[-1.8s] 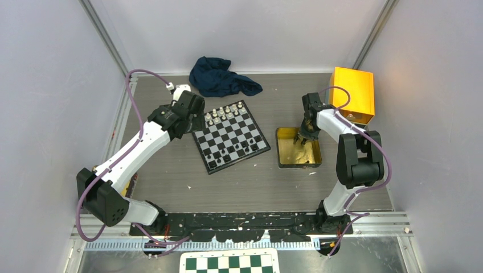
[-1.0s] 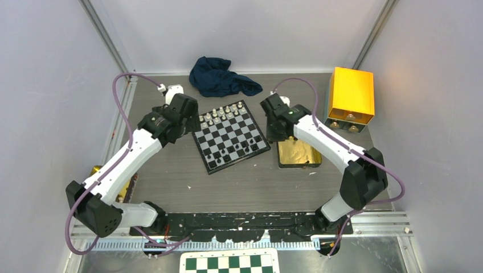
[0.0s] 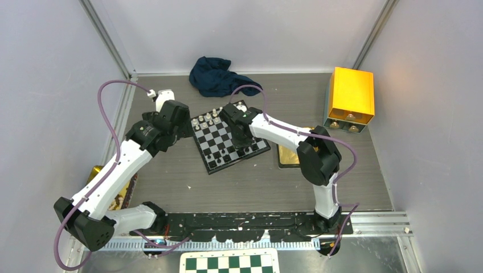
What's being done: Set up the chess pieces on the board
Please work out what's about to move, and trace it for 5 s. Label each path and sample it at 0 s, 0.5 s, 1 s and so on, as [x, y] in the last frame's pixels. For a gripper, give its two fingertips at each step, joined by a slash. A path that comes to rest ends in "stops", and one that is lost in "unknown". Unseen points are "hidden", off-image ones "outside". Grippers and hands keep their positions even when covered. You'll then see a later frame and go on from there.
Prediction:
right gripper: [239, 148]/[244, 148] [239, 149]/[243, 149] [239, 149]/[243, 149] [239, 149]/[243, 149] [238, 150]/[244, 149] [238, 151]/[245, 149] [238, 142]/[246, 141] [256, 136]/[265, 136] [284, 136]/[293, 138] [292, 136]/[300, 138] [293, 136]/[300, 138]

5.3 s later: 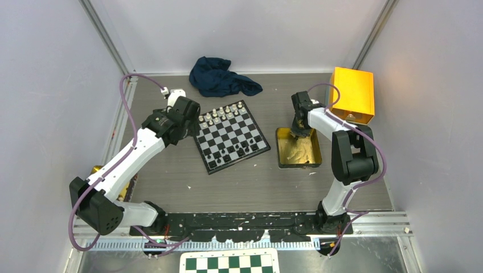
black chess piece: [297, 138] [297, 137] [271, 139] hidden hidden hidden [233, 153] stops
right gripper: [295, 136]/[300, 137] [296, 134]/[300, 136] [269, 137]/[274, 138] [244, 143]/[248, 143] [234, 150]/[239, 148] [232, 152]/[237, 150] stops

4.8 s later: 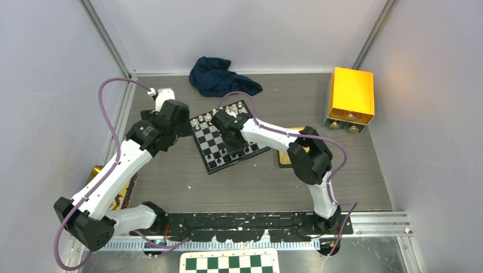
small black chess piece: hidden hidden hidden hidden hidden [307, 162] [307, 162] [307, 162] [306, 155] [303, 141] hidden
gold tin tray: [298, 147] [298, 147] [298, 147] [298, 147] [298, 147] [298, 147] [298, 147] [298, 147] [298, 140] [298, 120] [299, 110]
left gripper: [174, 136]/[190, 135] [174, 136]/[191, 135] [174, 136]/[191, 135] [174, 136]/[191, 135] [175, 136]/[192, 134] [179, 133]/[196, 131] [184, 128]/[201, 127] [187, 127]/[204, 126] stops
right gripper: [232, 153]/[236, 152] [232, 154]/[236, 152] [231, 154]/[237, 152] [231, 153]/[238, 152] [234, 149]/[242, 147] [251, 142]/[259, 141] [272, 141]/[281, 141] [274, 142]/[281, 142] [275, 136]/[279, 136] [275, 117]/[279, 118] [275, 109]/[279, 110]

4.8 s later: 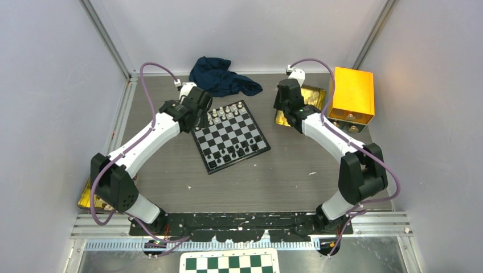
gold tin tray: [300, 107] [297, 116] [295, 122] [296, 126] [292, 125] [287, 123] stops
left gripper: [189, 127]/[206, 128] [189, 127]/[206, 128] [190, 128]/[206, 128] [190, 129]/[207, 130] [189, 133]/[205, 135] [186, 138]/[202, 139] [186, 138]/[202, 139] [184, 141]/[200, 141] [182, 146]/[198, 146] [180, 152]/[197, 151] [180, 155]/[197, 155]
right gripper: [275, 108]/[279, 109] [274, 112]/[278, 112] [273, 117]/[277, 117] [274, 124]/[278, 123] [272, 127]/[276, 125] [268, 127]/[273, 125] [268, 126]/[276, 122] [274, 116]/[283, 114] [288, 122]/[298, 121] [295, 127]/[303, 126] [296, 127]/[304, 126]

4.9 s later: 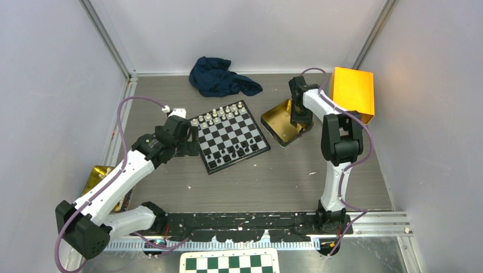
small black chess piece: [301, 130] [301, 130] [300, 129] [300, 127] [300, 121] [291, 121] [270, 134] [262, 139] stops
right gripper: [296, 127]/[304, 126] [297, 127]/[304, 127] [298, 127]/[303, 127] [298, 125]/[303, 125] [297, 119]/[302, 119] [289, 119]/[294, 119] [268, 132]/[272, 132] [260, 138]/[264, 137] stops

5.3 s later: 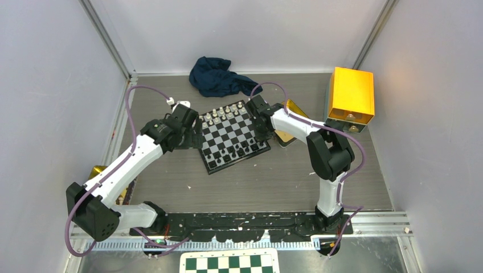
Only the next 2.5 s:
left gripper: [183, 149]/[201, 148] [184, 149]/[201, 148] [184, 149]/[202, 148] [184, 147]/[201, 146] [181, 136]/[198, 135] [180, 127]/[196, 125]
right gripper: [260, 142]/[264, 141] [260, 142]/[264, 141] [259, 141]/[265, 141] [259, 138]/[267, 136] [265, 123]/[274, 122] [271, 110]/[280, 109]

